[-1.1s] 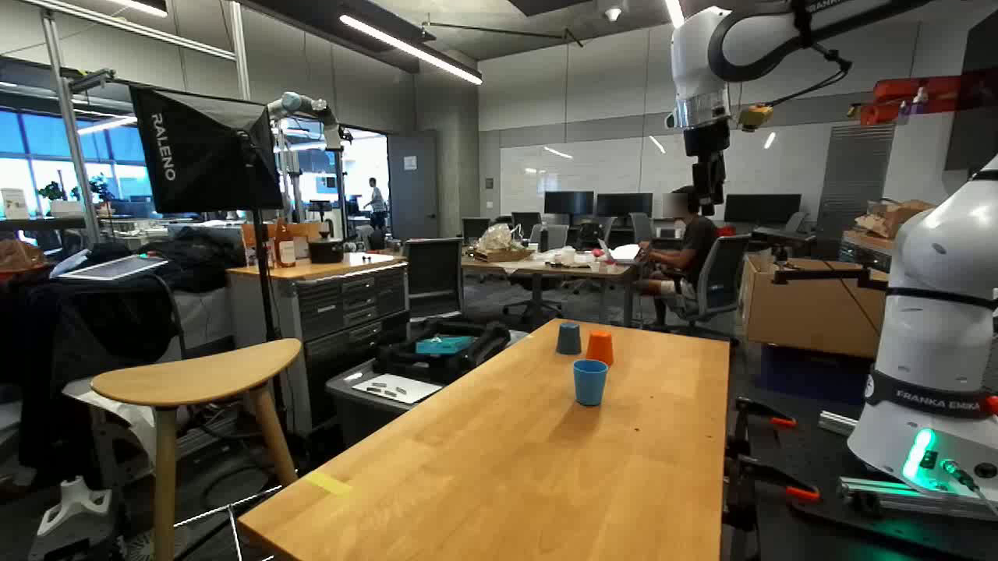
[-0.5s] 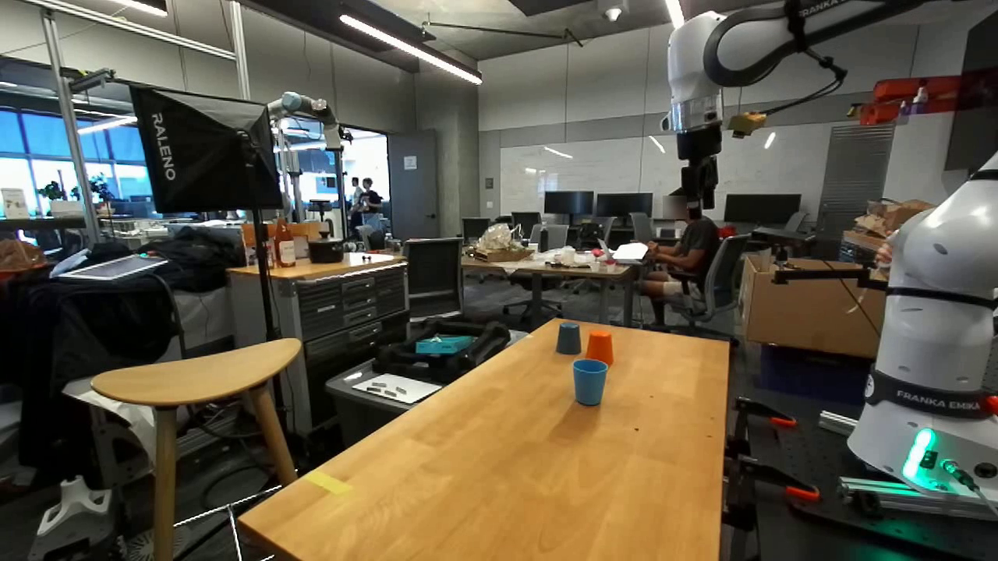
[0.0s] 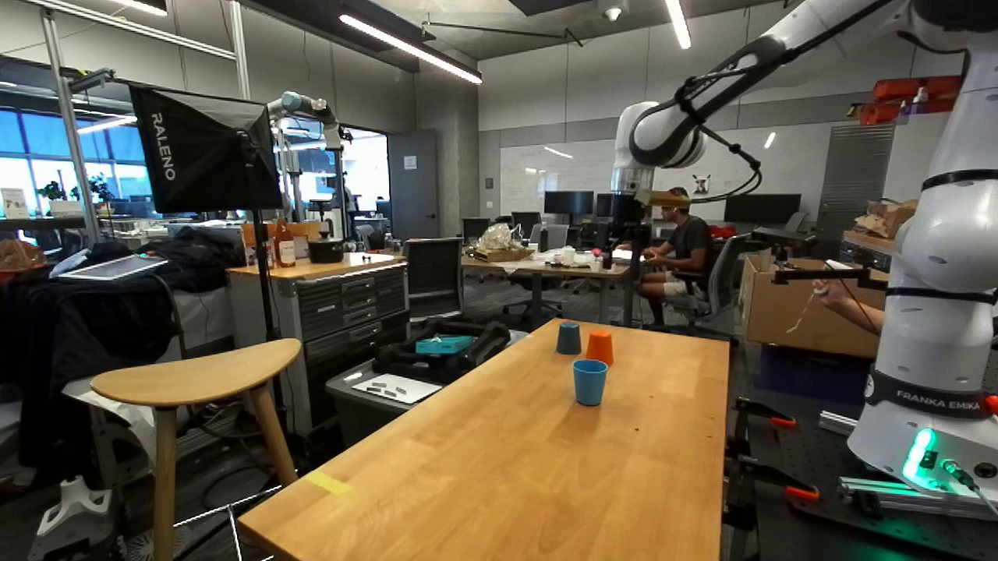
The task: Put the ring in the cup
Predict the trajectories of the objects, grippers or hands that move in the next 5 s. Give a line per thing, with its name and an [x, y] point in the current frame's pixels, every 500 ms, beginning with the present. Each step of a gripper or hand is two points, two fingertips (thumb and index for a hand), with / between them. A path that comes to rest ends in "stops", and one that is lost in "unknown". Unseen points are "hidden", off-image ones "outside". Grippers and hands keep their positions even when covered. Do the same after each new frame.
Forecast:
small grey ring: hidden hidden hidden hidden hidden hidden hidden [595, 343] [591, 331] [589, 350] [588, 366]
human hand: [820, 285]/[812, 291] [833, 282]/[823, 288] [826, 288]/[817, 296] [826, 292]/[817, 301] [829, 296]/[820, 306] [834, 297]/[824, 307] [838, 282]/[827, 291] [847, 247]/[835, 256] [832, 262]/[820, 270] [827, 267]/[815, 277] [826, 267]/[814, 278]
gripper: [635, 265]/[610, 268] [601, 291]/[573, 293] [622, 335]/[593, 343] [619, 358]/[589, 368] [617, 367]/[587, 377] [613, 367]/[592, 372] [610, 369]/[600, 371] [597, 338]/[587, 339] [596, 333]/[586, 333] [596, 358]/[586, 360] [598, 369]/[582, 372]

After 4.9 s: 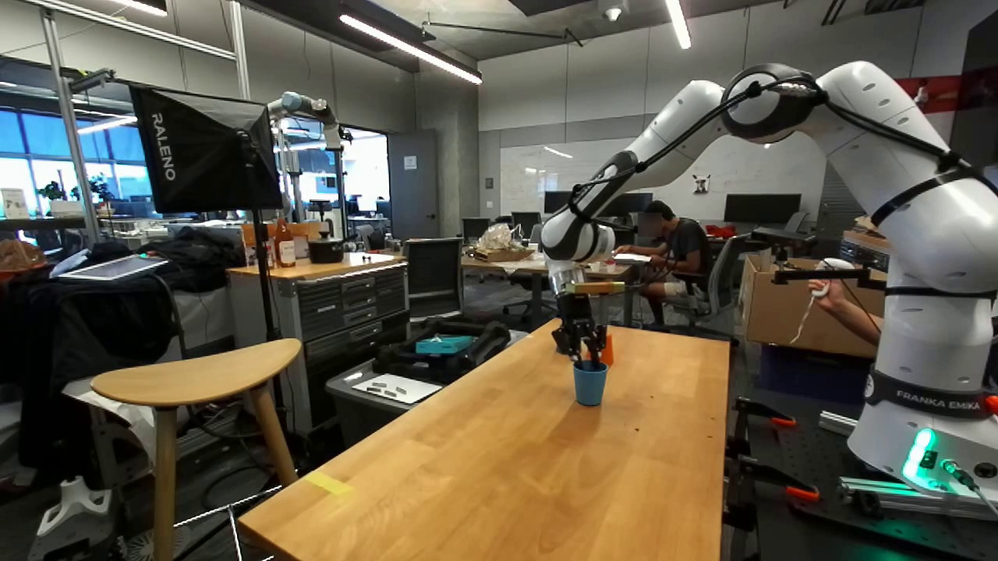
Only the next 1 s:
human hand: [823, 271]/[811, 282] [842, 240]/[831, 250] [862, 220]/[850, 231]
gripper: [598, 369]/[584, 372] [587, 356]/[585, 357] [593, 316]/[590, 317]

